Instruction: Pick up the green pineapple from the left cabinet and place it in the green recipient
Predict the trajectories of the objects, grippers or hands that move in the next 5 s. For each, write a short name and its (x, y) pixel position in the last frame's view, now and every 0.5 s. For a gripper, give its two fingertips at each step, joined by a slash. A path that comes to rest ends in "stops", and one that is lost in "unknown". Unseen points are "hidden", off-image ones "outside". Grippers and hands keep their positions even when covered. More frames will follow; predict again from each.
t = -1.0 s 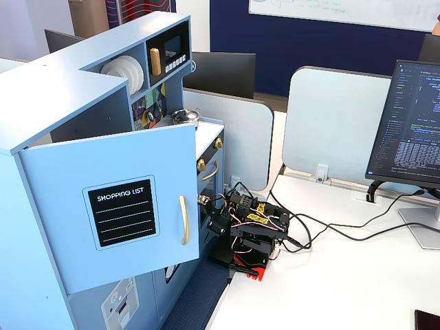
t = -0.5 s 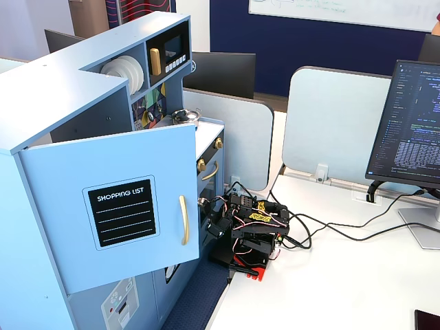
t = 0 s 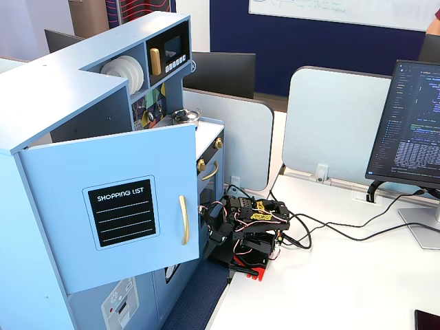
green toy pineapple: hidden hidden hidden hidden hidden hidden hidden hidden (171, 131) (155, 122) (144, 133)
black robot gripper: (203, 257)/(200, 254) (179, 232)/(177, 227) (155, 217)/(157, 205) (140, 220)/(140, 205) (130, 221)/(131, 207) (121, 221)/(122, 210) (121, 217)/(122, 210) (155, 192)/(157, 184) (169, 138)/(173, 131) (152, 130)/(157, 122) (142, 137)/(144, 125)

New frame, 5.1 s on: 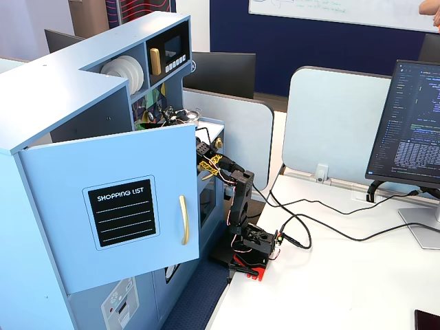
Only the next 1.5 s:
black robot gripper: (140, 138)/(142, 125) (145, 145)/(147, 130) (166, 181)/(168, 171) (182, 224)/(182, 219)

